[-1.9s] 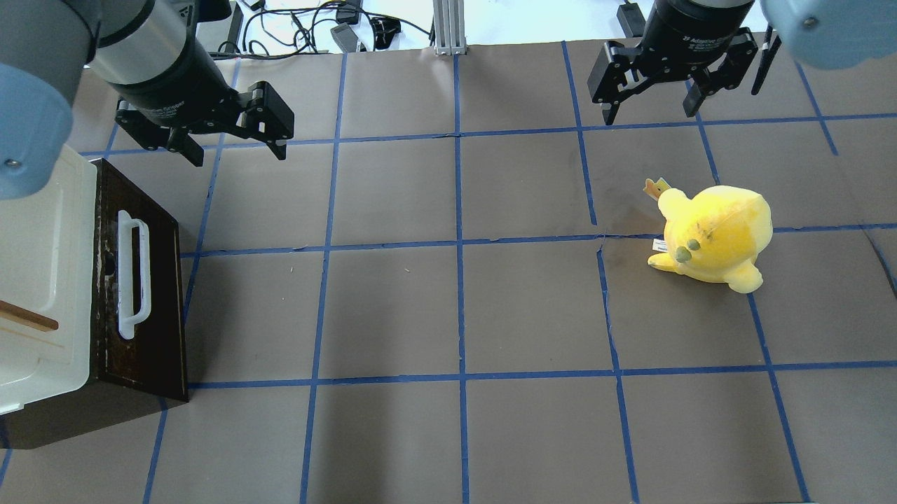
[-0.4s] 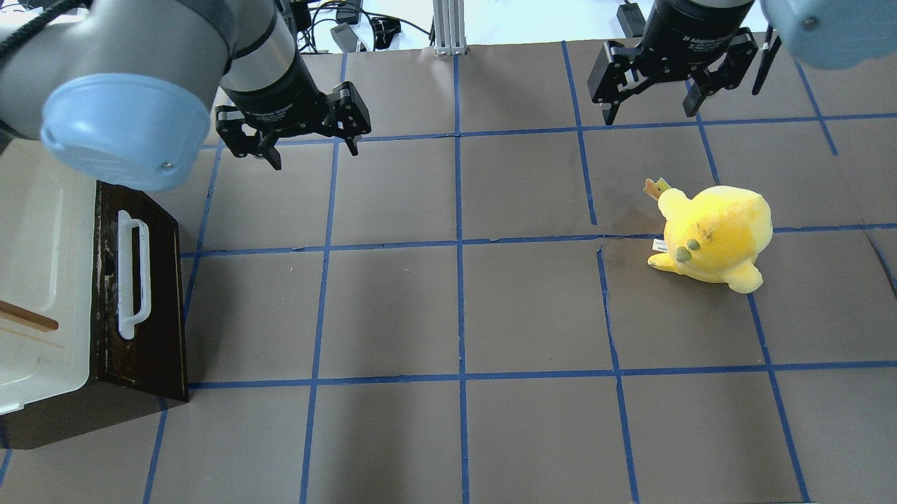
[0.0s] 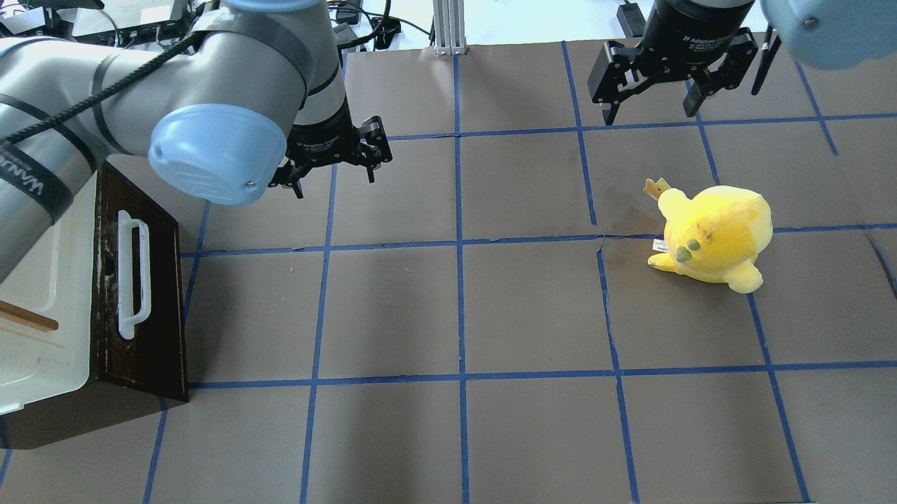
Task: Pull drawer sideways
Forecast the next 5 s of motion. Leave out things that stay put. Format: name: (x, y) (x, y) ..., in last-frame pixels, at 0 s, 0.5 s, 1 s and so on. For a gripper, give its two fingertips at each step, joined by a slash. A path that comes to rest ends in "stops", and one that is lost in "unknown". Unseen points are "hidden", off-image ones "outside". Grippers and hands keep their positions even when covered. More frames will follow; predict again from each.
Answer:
robot's left gripper: (304, 188)/(369, 173) (246, 218)/(310, 217) (195, 241)/(257, 252) (161, 261)/(221, 277) (144, 247)/(198, 271) (141, 240)/(191, 268) (130, 242)/(178, 271) (122, 250)/(170, 278) (124, 252)/(165, 276) (127, 257)/(157, 275) (128, 258)/(155, 274)

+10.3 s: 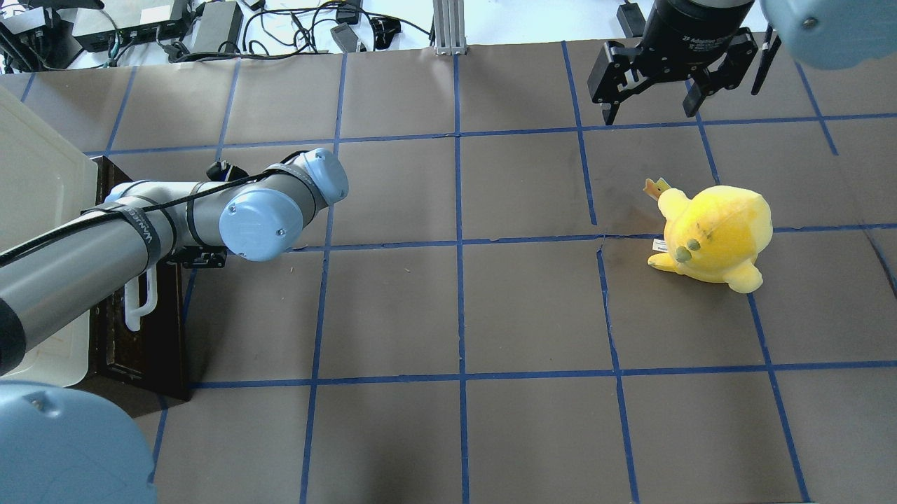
dark wooden drawer with white handle: (83, 283) (92, 281) (95, 281) (106, 279) (116, 276) (126, 273) (143, 269) (146, 269) stops
robot's left gripper: (139, 255)/(151, 262) (149, 253)/(160, 260) (152, 252)/(163, 260) (162, 250)/(173, 257) (172, 248)/(184, 255) (183, 244)/(194, 251) (200, 239)/(210, 246) (203, 237)/(214, 244) (203, 236)/(216, 244) (199, 229)/(226, 246) (251, 229)/(282, 245)

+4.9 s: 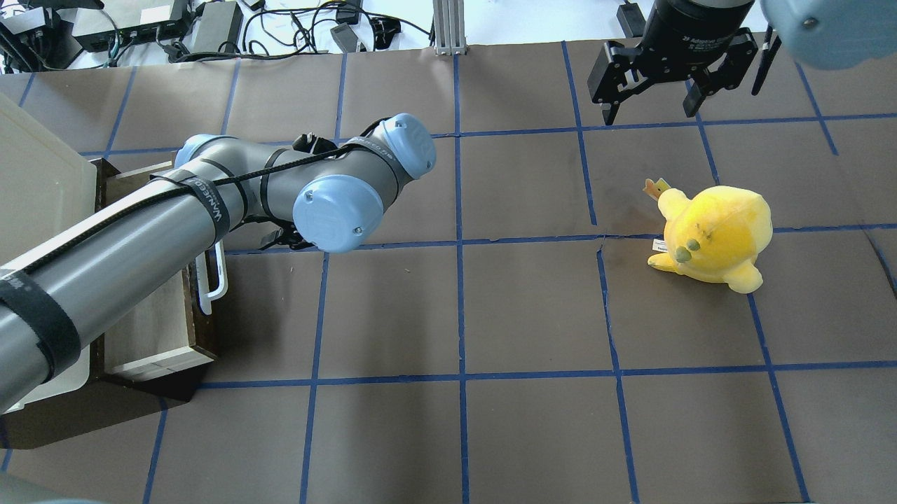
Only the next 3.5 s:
robot's left gripper: (229, 227)/(259, 244) (299, 231)/(333, 244) (288, 192)/(332, 199) (231, 176)/(304, 181) (227, 154)/(299, 152) (193, 163)/(267, 155) (184, 166)/(260, 158) (184, 167)/(259, 159)

